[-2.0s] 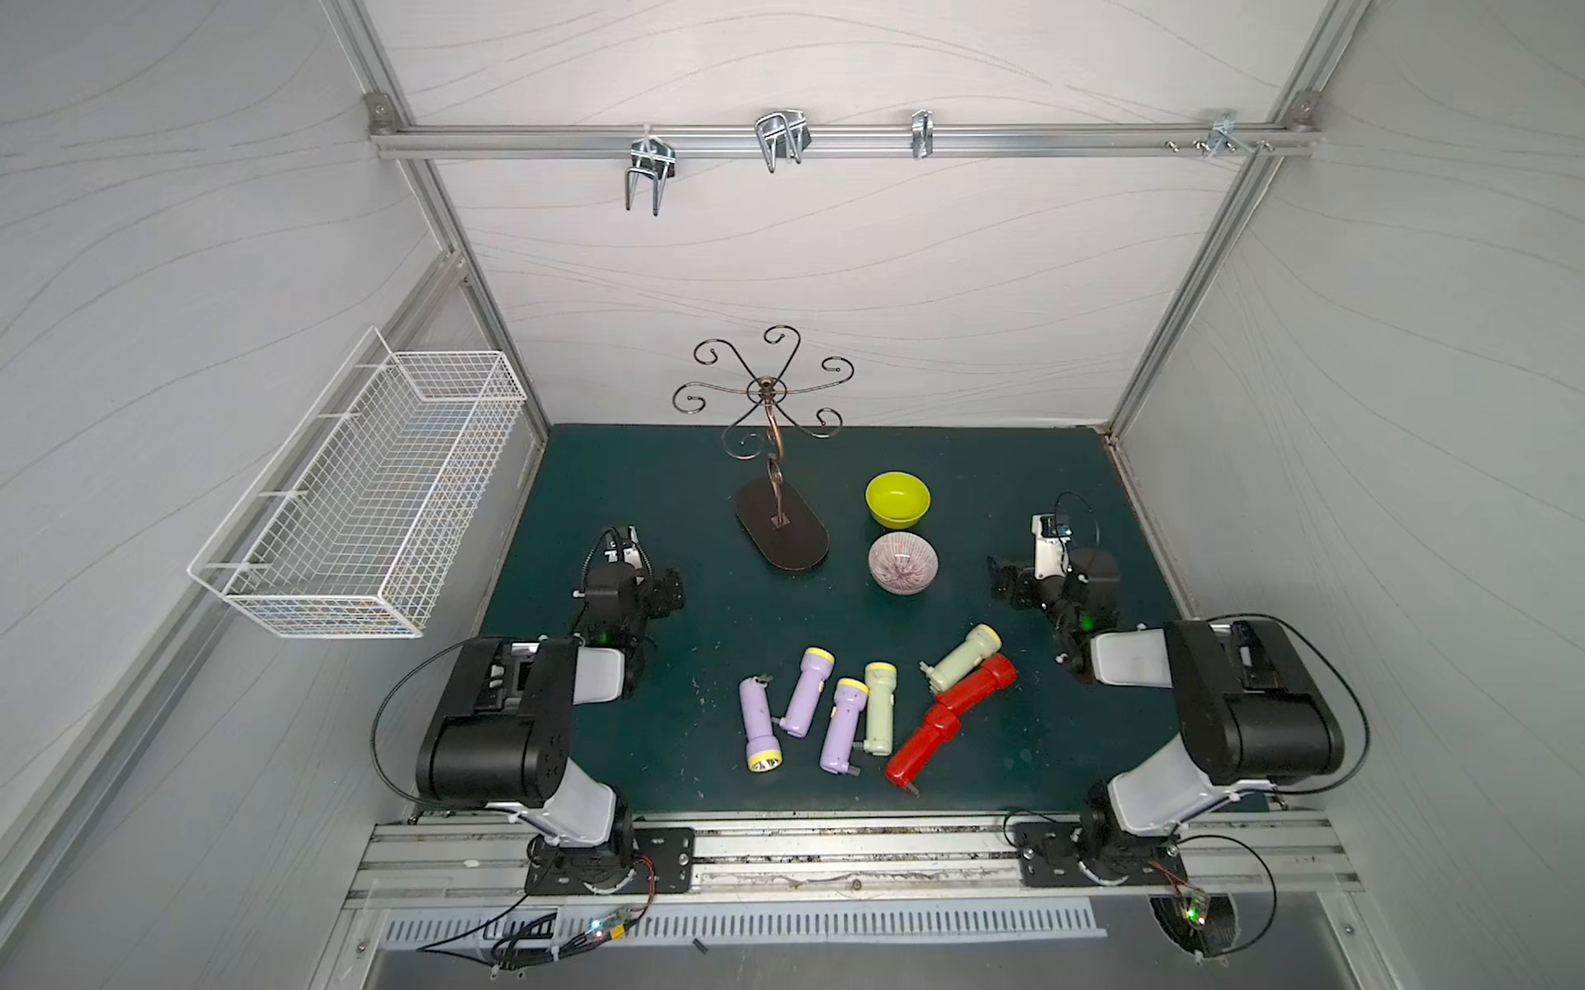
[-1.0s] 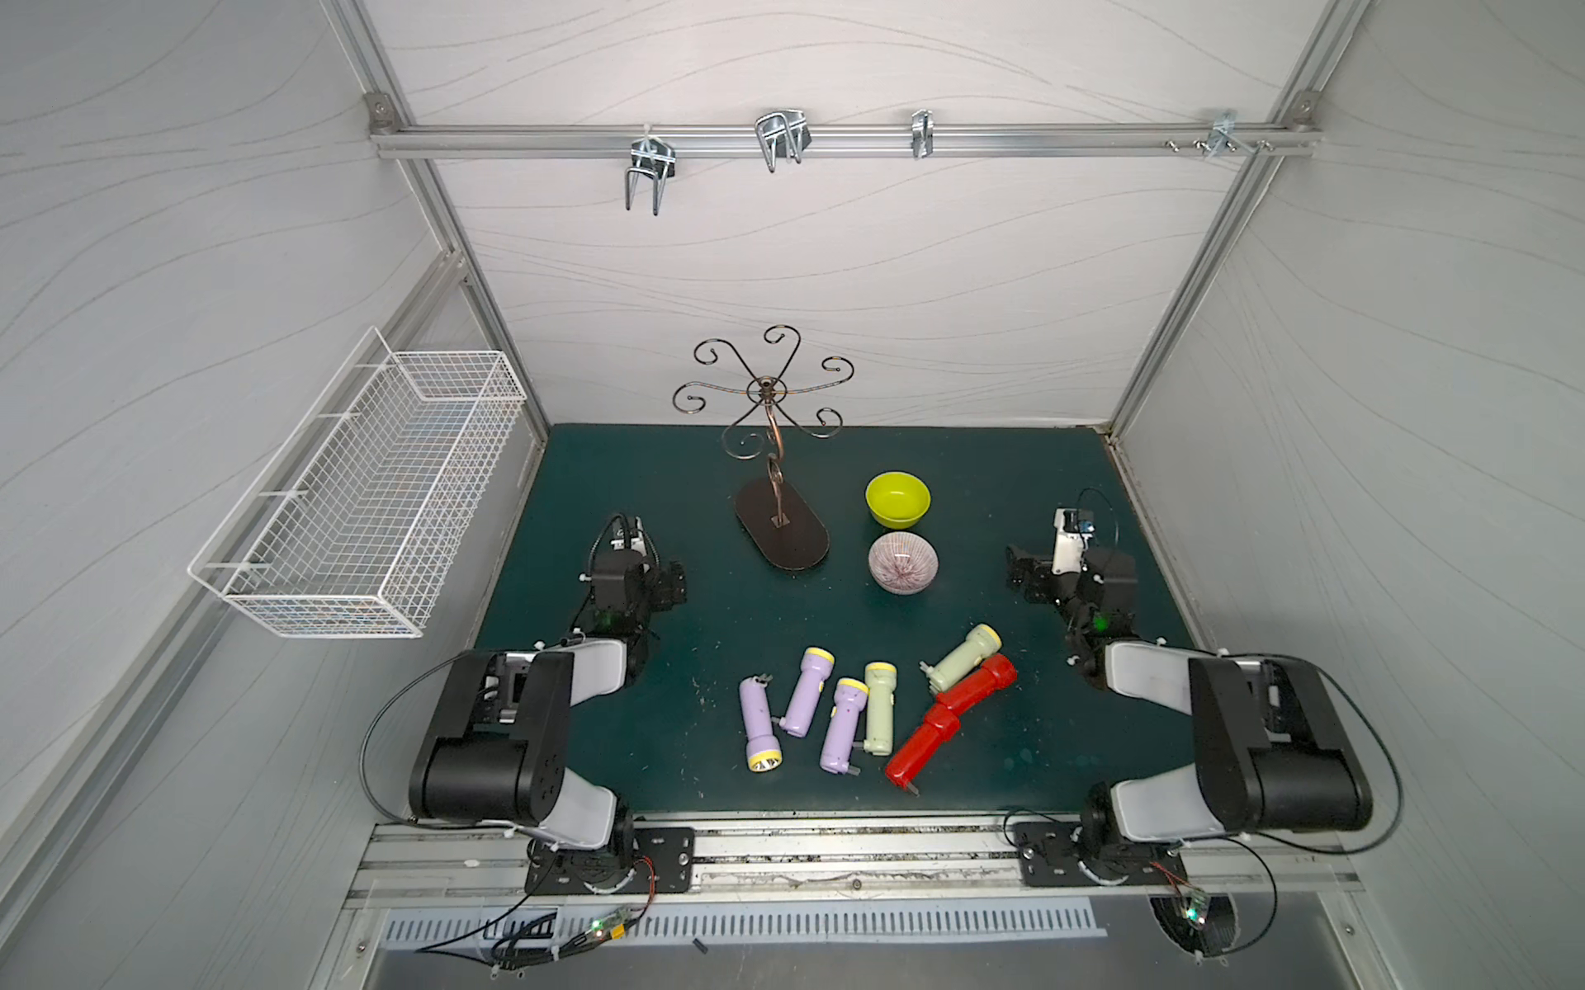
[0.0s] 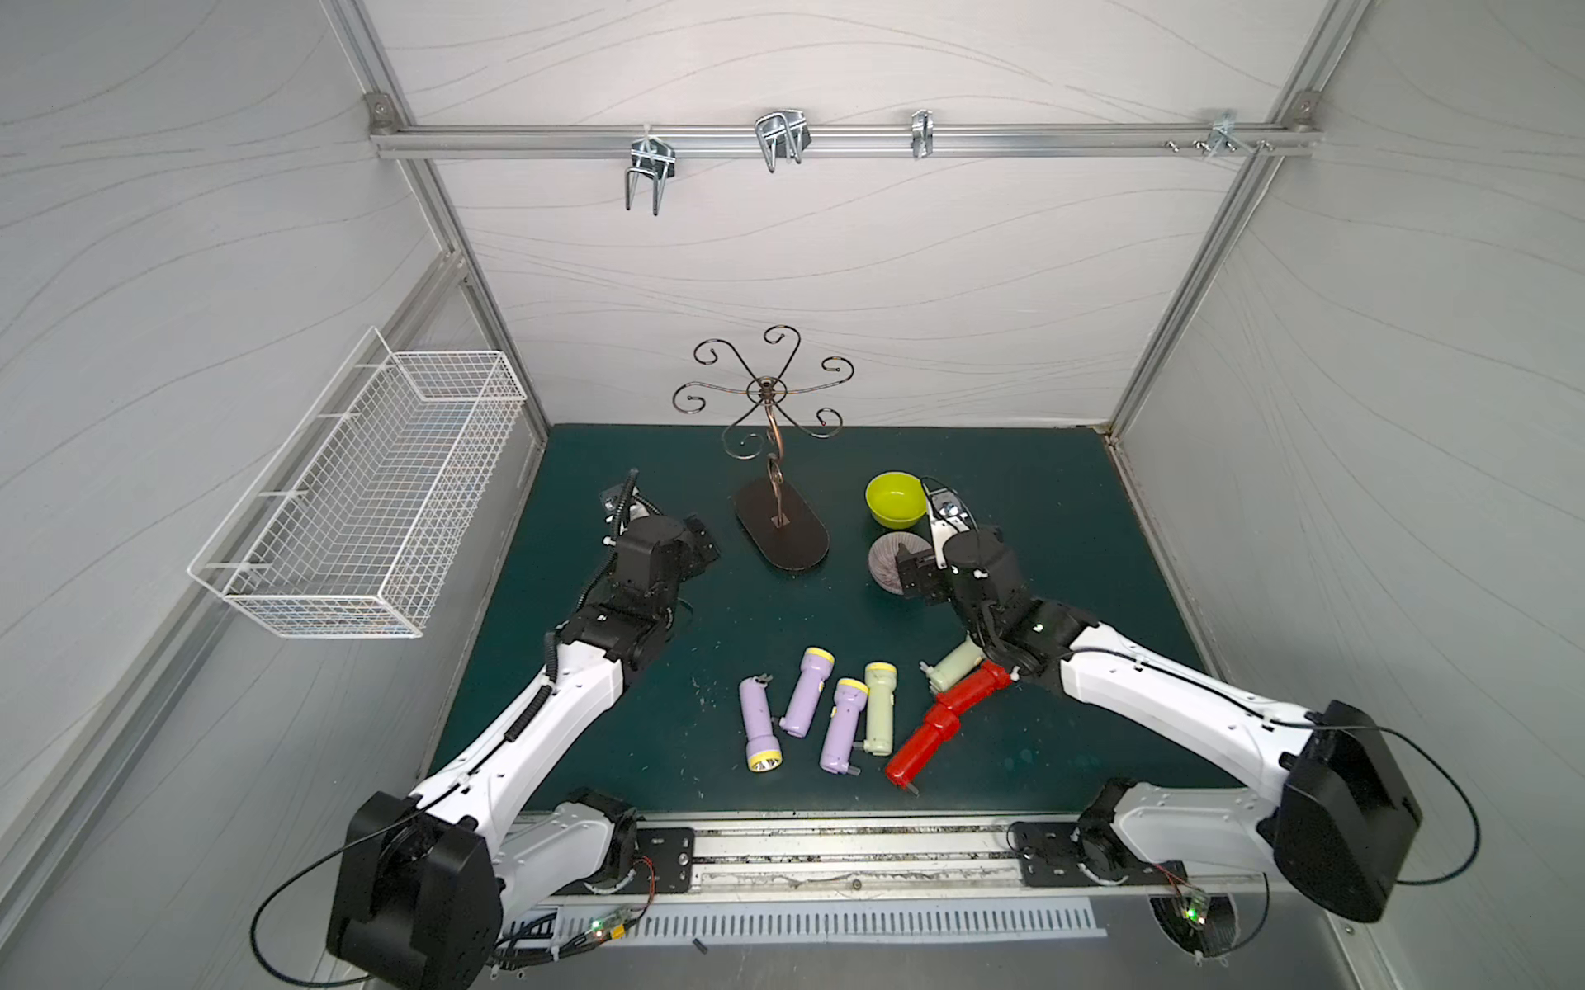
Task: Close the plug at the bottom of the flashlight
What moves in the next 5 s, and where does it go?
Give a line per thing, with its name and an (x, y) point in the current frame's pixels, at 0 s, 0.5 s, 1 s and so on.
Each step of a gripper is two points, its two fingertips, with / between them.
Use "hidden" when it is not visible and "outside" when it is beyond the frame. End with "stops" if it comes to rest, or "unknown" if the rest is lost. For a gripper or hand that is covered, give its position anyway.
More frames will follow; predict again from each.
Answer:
purple flashlight with yellow rim: (758, 723) (758, 723) (756, 723) (755, 724) (753, 725) (742, 712) (741, 687) (753, 633) (791, 624) (820, 624) (822, 619)
left gripper: (703, 530)/(716, 554) (714, 586)/(744, 594) (721, 630)/(755, 633) (727, 671)/(763, 673) (732, 712)/(772, 712) (727, 706)/(758, 706) (726, 681)/(758, 681) (740, 635)/(771, 640) (776, 626)/(803, 638) (807, 621)/(831, 641) (810, 616)/(835, 636)
right gripper: (899, 559)/(904, 589) (897, 581)/(904, 611) (897, 588)/(906, 616) (898, 592)/(909, 618) (899, 596)/(911, 621) (902, 594)/(915, 620) (908, 590)/(921, 617) (905, 575)/(918, 603) (899, 549)/(912, 576) (886, 541)/(897, 562) (864, 566)/(873, 580)

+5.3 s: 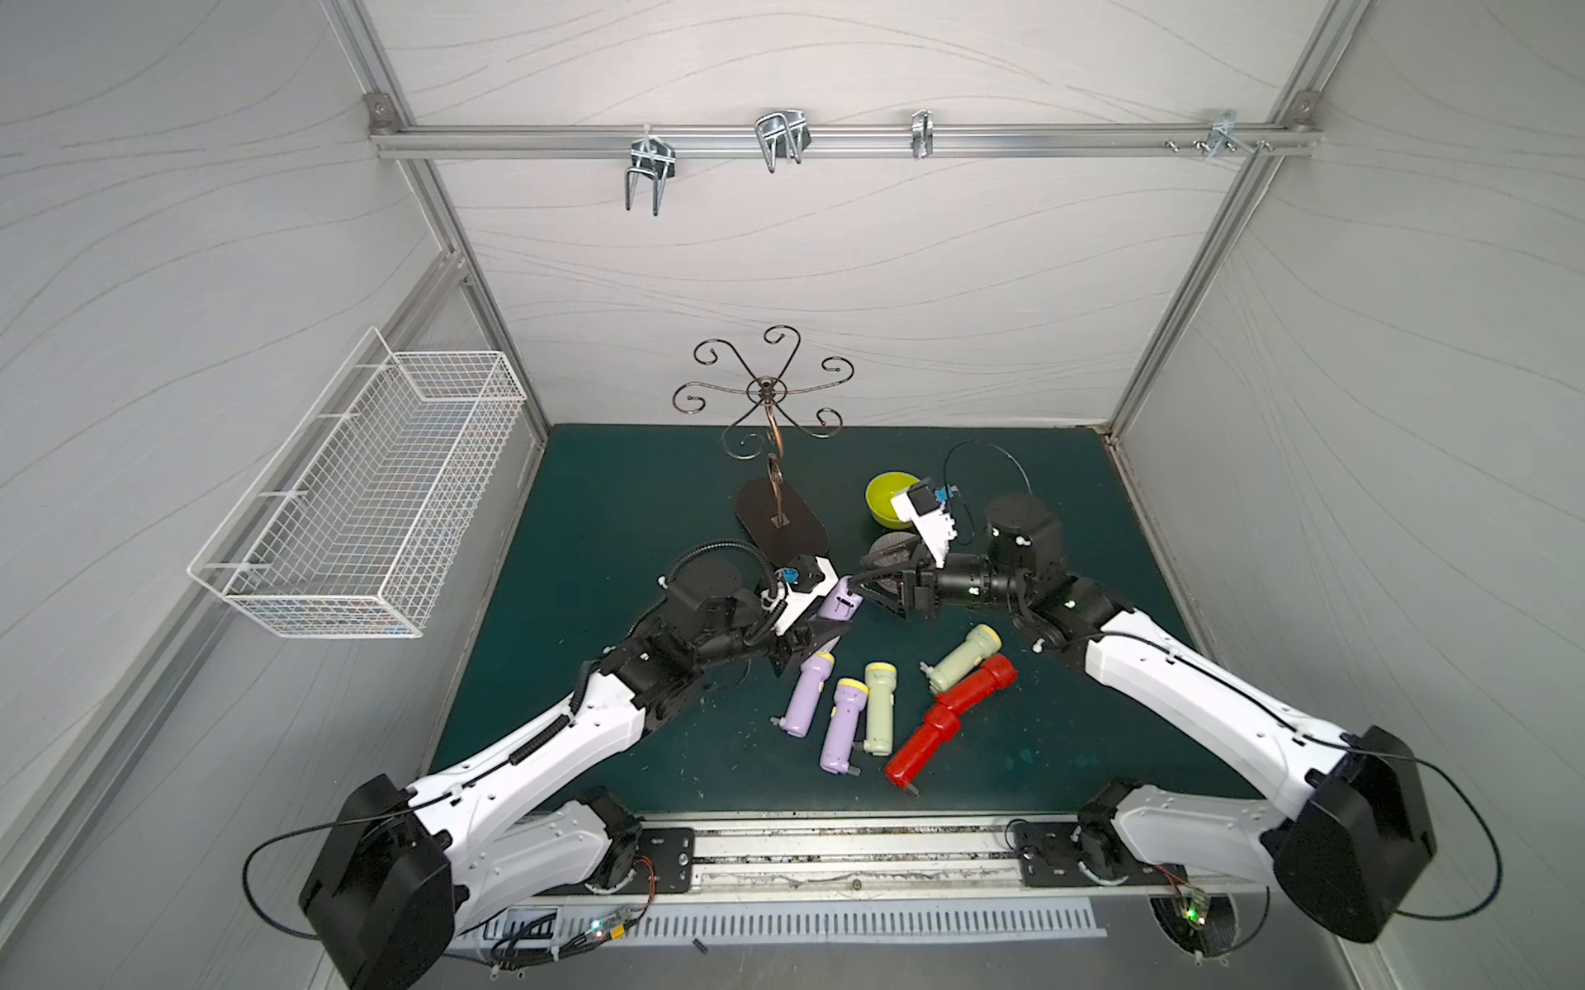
left gripper: (812, 614)/(837, 634) (815, 614)/(842, 631) (815, 614)/(842, 631) (814, 614)/(841, 631) (812, 615)/(840, 632) (815, 616)/(842, 634) (815, 616)/(842, 634) (815, 618)/(842, 636) (813, 618)/(840, 638) (807, 616)/(835, 634) (743, 578)/(772, 586)

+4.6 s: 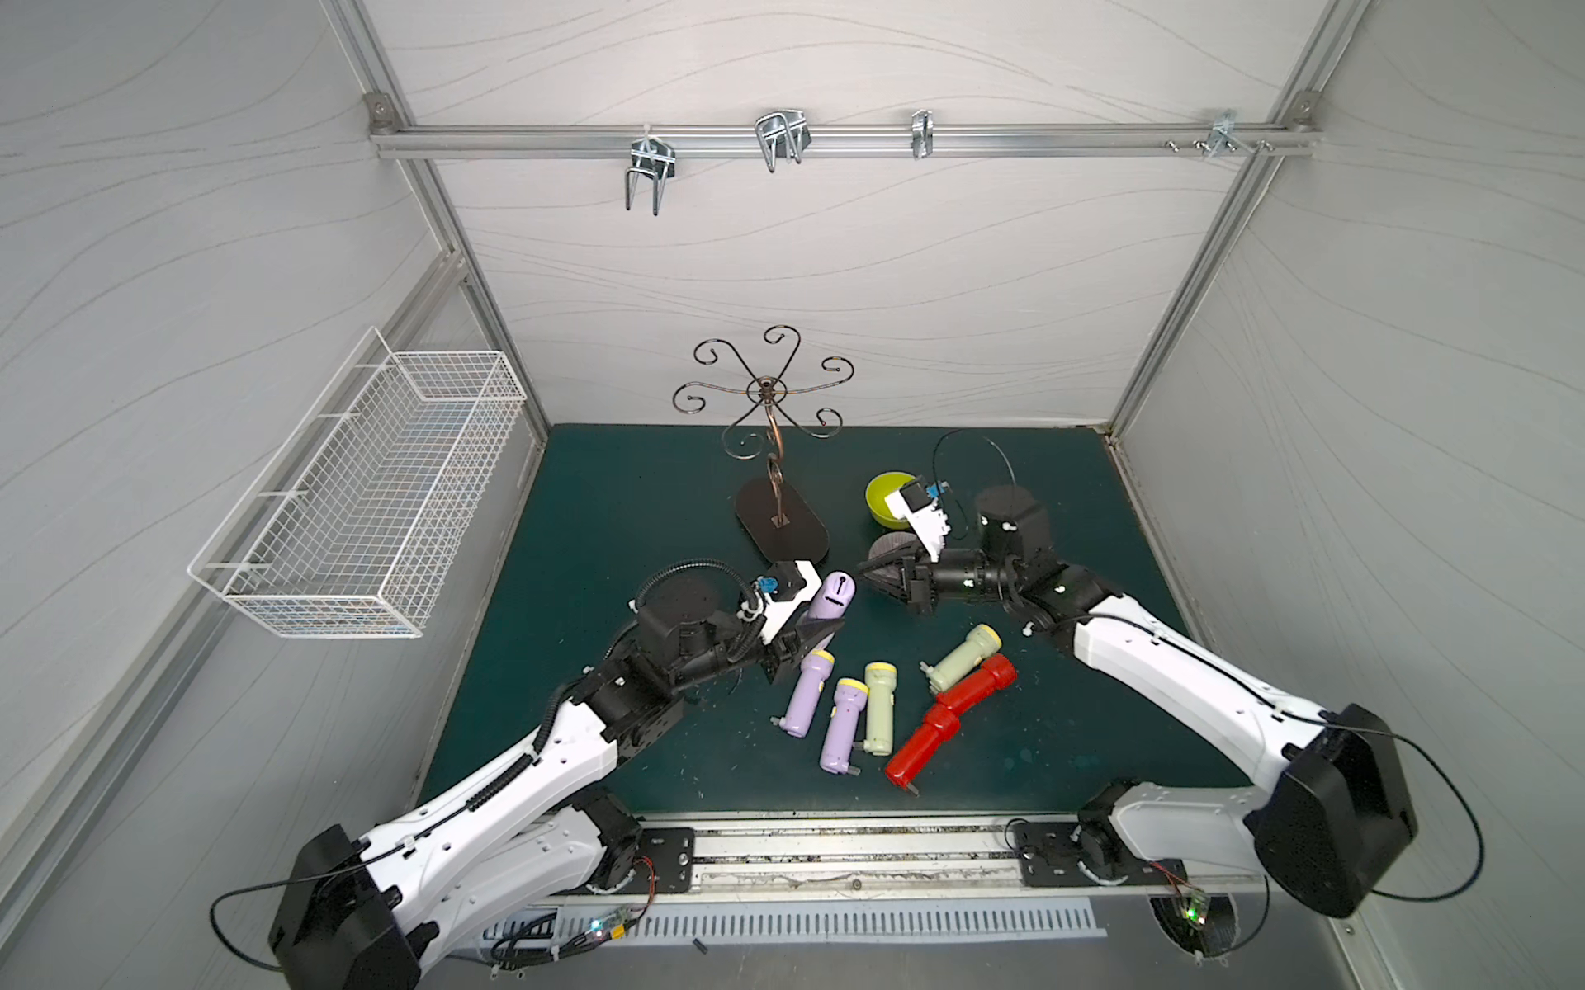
purple flashlight with yellow rim: (822, 611) hidden (681, 621) (691, 646) (698, 643) (700, 645) (701, 646) hidden (701, 646) stops
left gripper: (807, 611)/(837, 626) (727, 570)/(756, 576) (674, 619)/(703, 624) (684, 646)/(713, 651) (686, 643)/(718, 648) (682, 643)/(723, 647) (684, 629)/(729, 633) (726, 631)/(757, 646) (783, 673)/(796, 701) (787, 708)/(796, 740) (785, 719)/(799, 751)
right gripper: (857, 572)/(862, 582) (870, 576)/(875, 586) (874, 572)/(879, 582) (874, 572)/(879, 582) (874, 574)/(879, 584) (874, 574)/(879, 584) (874, 574)/(879, 584) (880, 570)/(885, 580) (878, 578)/(883, 588) (837, 600)/(842, 610) (821, 610)/(826, 620)

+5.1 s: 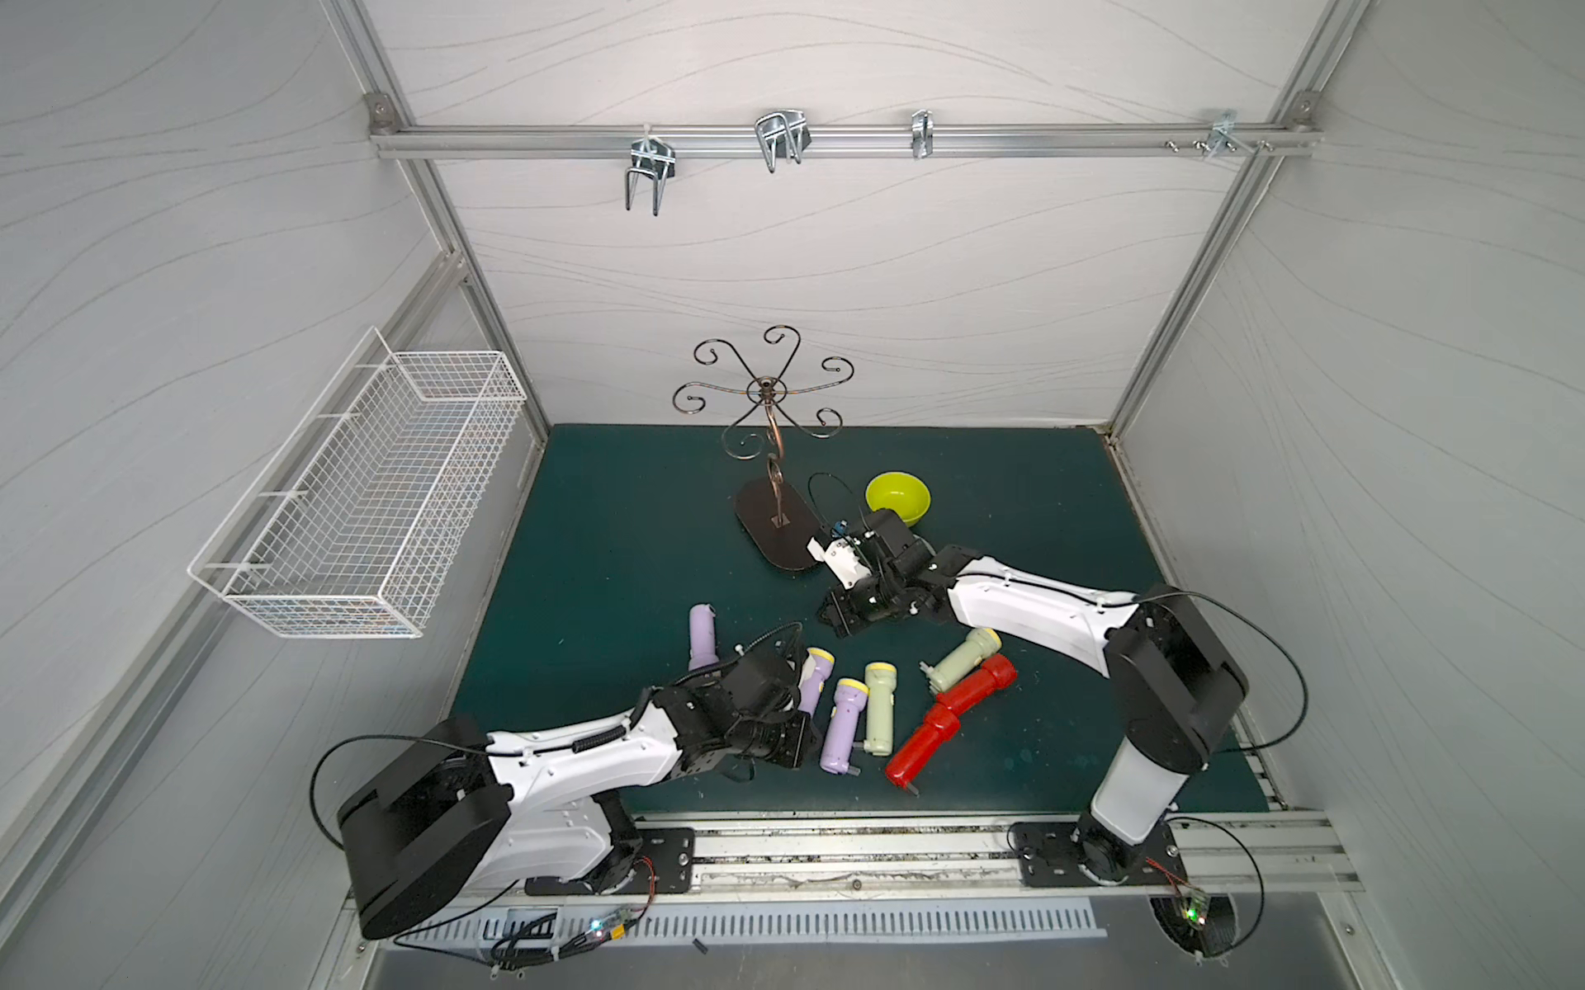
purple flashlight with yellow rim: (805, 691) (795, 681) (791, 666) (805, 648) (807, 646) (807, 646) (807, 646) (770, 646) stops
left gripper: (785, 720)/(800, 752) (770, 700)/(788, 725) (760, 678)/(773, 700) (773, 629)/(778, 653) (773, 621)/(778, 646) (792, 614)/(805, 636) (792, 631)/(830, 634) (780, 643)/(820, 651) (755, 636)/(795, 643) stops
right gripper: (820, 611)/(825, 621) (822, 616)/(827, 626) (816, 620)/(821, 628) (825, 641)/(830, 648) (830, 651)/(837, 658) (869, 606)/(877, 616) (899, 592)/(906, 601) stops

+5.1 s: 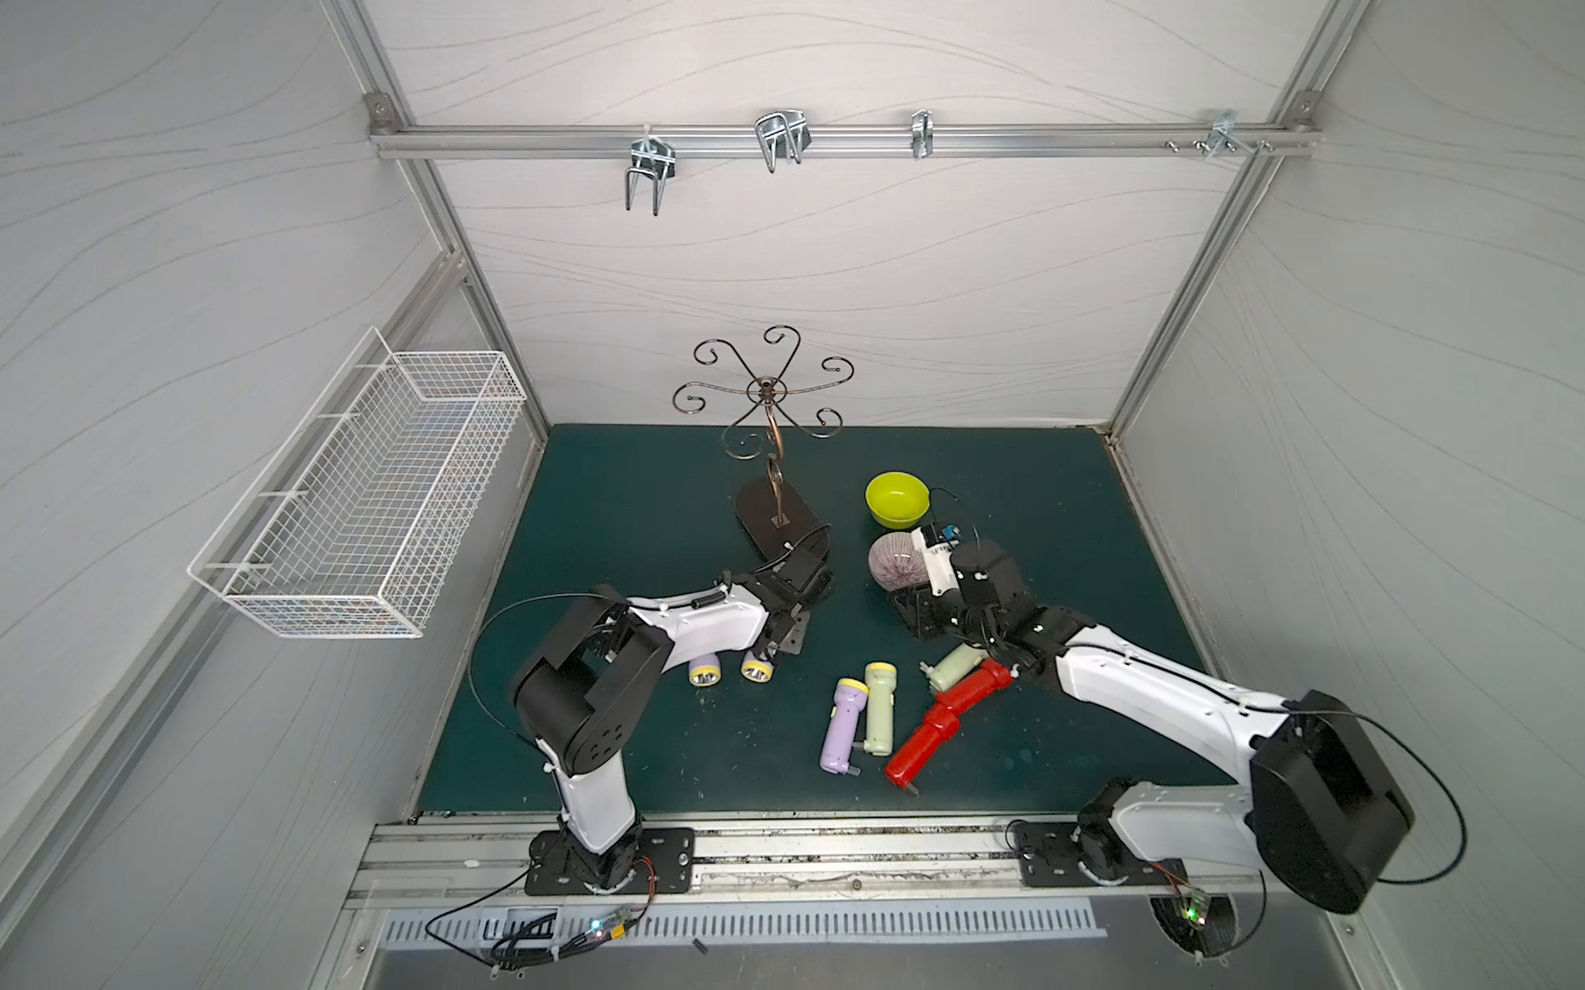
purple flashlight with yellow rim: (770, 641) (785, 626) (812, 634) (835, 621) (837, 619) (838, 620) (839, 627) (834, 630) (832, 627) (826, 622) (815, 598)
left gripper: (760, 636)/(792, 643) (773, 621)/(805, 631) (800, 626)/(827, 643) (825, 611)/(849, 631) (830, 611)/(857, 628) (830, 616)/(858, 633) (831, 624)/(861, 642) (827, 625)/(859, 643) (823, 622)/(855, 639) (818, 613)/(849, 631) (804, 592)/(837, 603)
right gripper: (894, 594)/(901, 604) (892, 592)/(899, 601) (882, 582)/(887, 592) (867, 582)/(872, 592) (867, 581)/(869, 602) (865, 586)/(862, 618) (866, 594)/(861, 626) (862, 602)/(859, 623) (862, 608)/(857, 622) stops

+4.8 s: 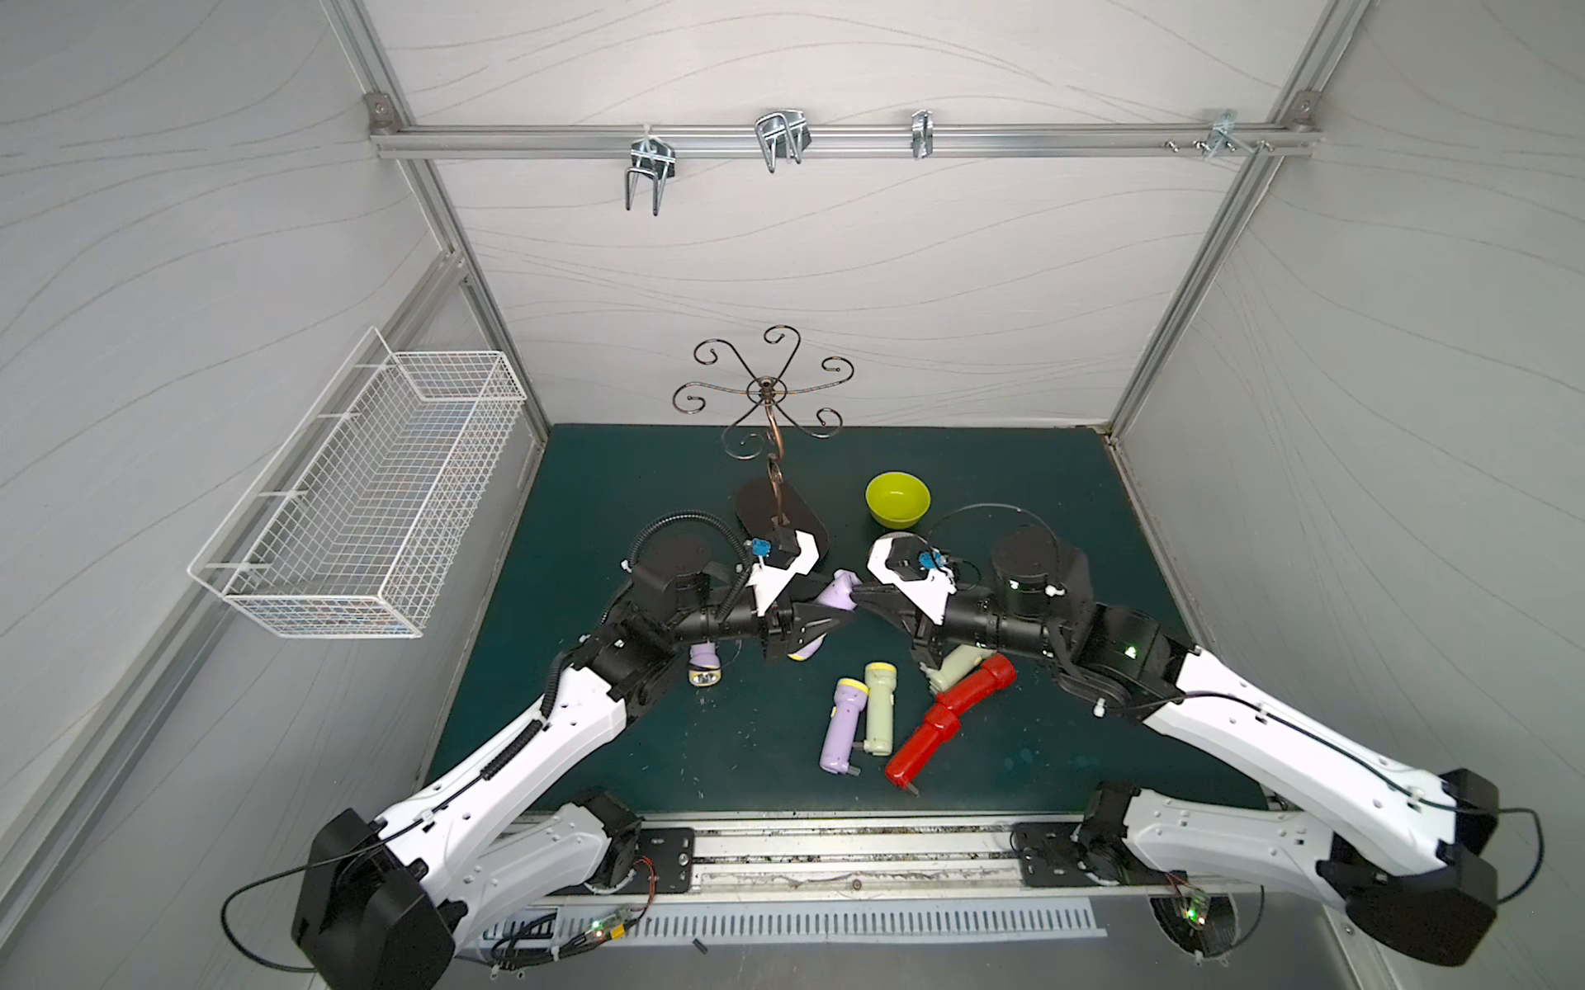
purple flashlight with yellow rim: (822, 614) (805, 574) (741, 589) (742, 614) (748, 635) stops
left gripper: (812, 606)/(844, 621) (792, 569)/(825, 577) (728, 587)/(758, 592) (730, 611)/(762, 616) (736, 630)/(768, 635) (738, 638)/(768, 643) (733, 639)/(773, 643) (735, 622)/(776, 627) (773, 663)/(805, 680) (817, 735)/(835, 760) (832, 769)/(845, 790)
right gripper: (854, 589)/(852, 601) (857, 616)/(857, 624) (859, 609)/(859, 616) (867, 598)/(867, 608) (869, 596)/(869, 606) (867, 594)/(867, 604) (867, 594)/(867, 604) (876, 585)/(878, 595) (886, 587)/(889, 597) (880, 608)/(887, 616) (854, 628)/(862, 636)

